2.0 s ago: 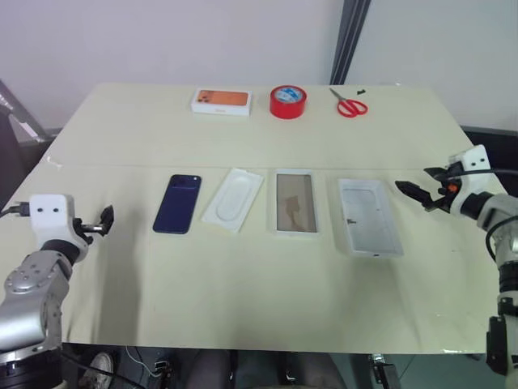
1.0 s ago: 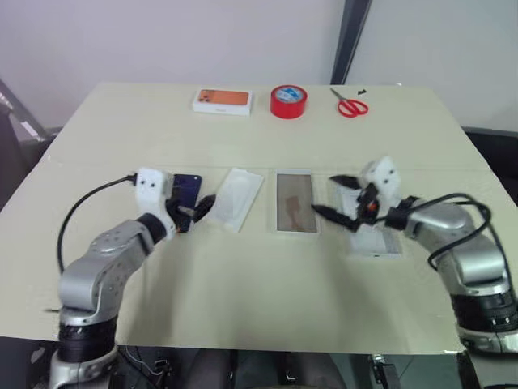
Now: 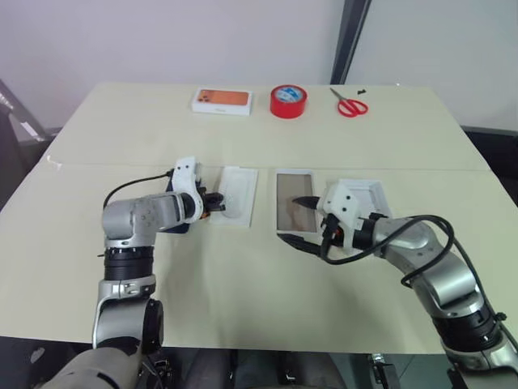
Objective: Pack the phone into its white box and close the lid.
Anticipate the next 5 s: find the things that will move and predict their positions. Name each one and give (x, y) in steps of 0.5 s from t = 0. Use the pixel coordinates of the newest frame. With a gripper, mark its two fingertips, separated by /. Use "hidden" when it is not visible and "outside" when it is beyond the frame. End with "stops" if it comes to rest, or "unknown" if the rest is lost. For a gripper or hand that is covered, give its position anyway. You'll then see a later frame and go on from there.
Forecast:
white insert tray: (235, 197) (222, 183) (214, 182) (206, 182) (214, 186) (235, 198) (253, 211) (253, 211) (253, 211) (255, 211) (253, 223)
white box base with brown interior: (295, 203) (295, 203) (278, 204) (261, 206) (254, 211) (253, 211) (253, 211) (253, 211) (253, 211) (255, 212) (253, 224)
left gripper: (224, 197)/(224, 207) (210, 187)/(207, 193) (202, 187)/(199, 192) (193, 186)/(191, 192) (202, 190)/(199, 195) (224, 195)/(217, 203) (245, 199)/(231, 211) (206, 213)/(193, 224) (199, 234)/(186, 242) stops
right gripper: (277, 234)/(292, 200) (290, 248)/(299, 214) (273, 245)/(279, 225) (257, 241)/(258, 237) (246, 254)/(249, 224) (258, 236)/(264, 206) (274, 223)/(282, 194) (251, 198)/(253, 194) (246, 237)/(247, 224) (257, 252)/(258, 241) (250, 262)/(252, 240)

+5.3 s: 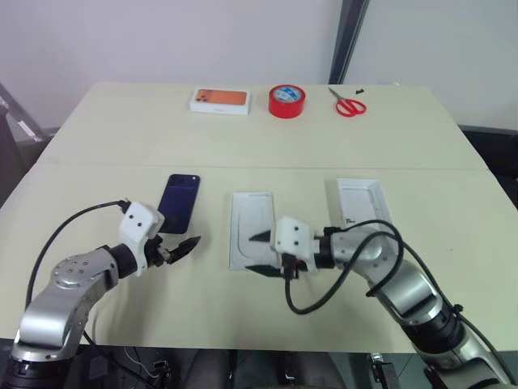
dark blue phone: (177, 204) (177, 204) (184, 206) (193, 207) (203, 209) (203, 210) (203, 210) (199, 211) (184, 209) (191, 214) (194, 219)
left gripper: (201, 237)/(188, 246) (167, 200)/(157, 210) (176, 199)/(165, 209) (196, 208)/(182, 218) (207, 216)/(193, 225) (209, 214)/(194, 224) (208, 212)/(193, 223) (218, 208)/(203, 221) (207, 203)/(191, 216) (202, 206)/(186, 219) (191, 217)/(177, 228)
right gripper: (245, 267)/(248, 239) (220, 207)/(222, 200) (213, 205)/(214, 201) (210, 216)/(211, 211) (220, 218)/(220, 213) (220, 219)/(220, 214) (221, 222)/(220, 217) (218, 227)/(217, 223) stops

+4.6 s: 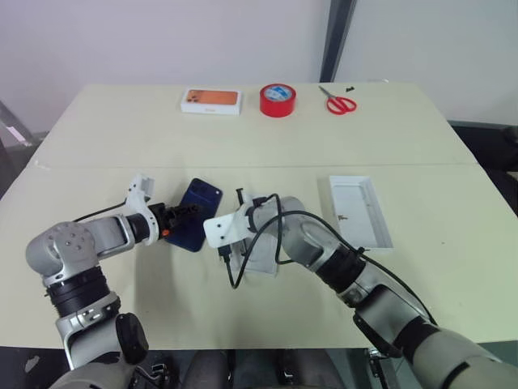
dark blue phone: (193, 215) (194, 220) (201, 221) (207, 221) (210, 218) (210, 215) (211, 222) (210, 224) (211, 224) (207, 221) (208, 217)
white insert tray: (257, 233) (257, 233) (260, 233) (266, 233) stops
white box base with brown interior: (257, 234) (257, 234) (260, 235) (266, 234) stops
left gripper: (202, 207)/(186, 220) (189, 219)/(175, 230) (200, 223)/(180, 232) (203, 224)/(188, 233) (206, 218)/(190, 228) (205, 211)/(190, 223) (206, 227)/(193, 235) (204, 228)/(192, 235) (207, 224)/(194, 232) (221, 221)/(206, 231) (222, 218)/(211, 226)
right gripper: (216, 230)/(215, 225) (215, 228)/(215, 223) (220, 230)/(219, 225) (225, 228)/(225, 223) (227, 227)/(226, 222) stops

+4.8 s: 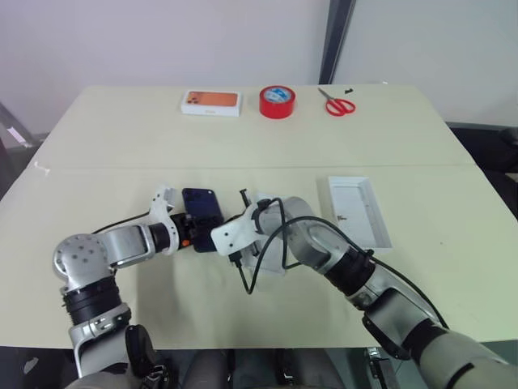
dark blue phone: (205, 220) (213, 212) (221, 205) (236, 203) (255, 218) (274, 233) (274, 235) (289, 235) (312, 235) stops
white insert tray: (267, 233) (269, 233) (272, 234) (274, 234) (274, 234) (274, 234) (274, 235) (289, 236) (312, 236) stops
white box base with brown interior: (267, 234) (269, 235) (272, 235) (274, 236) (274, 236) (274, 236) (274, 236) (289, 237) (312, 237) stops
left gripper: (221, 220)/(209, 229) (223, 214)/(213, 222) (225, 208)/(218, 215) (236, 206)/(230, 212) (256, 215)/(245, 222) (277, 224)/(261, 232) (258, 227)/(249, 234) (265, 236)/(263, 239) (287, 239)/(286, 242) (289, 240)/(286, 243) (281, 234)/(280, 238)
right gripper: (224, 227)/(223, 222) (236, 221)/(236, 217) (247, 214)/(248, 211) (265, 210)/(266, 207) (281, 218)/(282, 215) (296, 226)/(297, 223) (303, 232)/(304, 229) (315, 238)/(315, 235) (334, 241)/(334, 237) (341, 238)/(343, 235) (345, 228)/(347, 224)

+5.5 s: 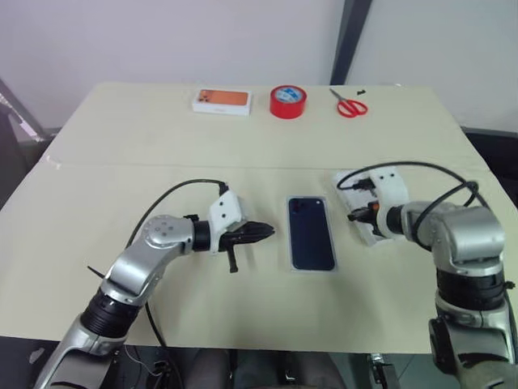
white box lid with blue phone picture: (370, 207) (334, 200) (292, 215) (291, 221) (294, 223) (306, 227) (314, 232) stops
left gripper: (274, 229)/(274, 233) (270, 214)/(269, 218) (272, 208)/(270, 211) (267, 209)/(265, 212) (257, 211)/(255, 214) (280, 226)/(279, 229) (288, 235)/(286, 237) (286, 234)/(284, 236) (285, 231)/(284, 234) (287, 230)/(285, 233) (290, 221)/(289, 224)
right gripper: (348, 218)/(352, 213) (322, 193)/(325, 189) (289, 188)/(292, 185) (314, 198)/(317, 195) (331, 215)/(332, 212) (331, 227)/(332, 224) (339, 232)/(339, 229) (336, 229)/(336, 225) (335, 229)/(335, 225) (337, 231)/(337, 228) (337, 236)/(338, 233)

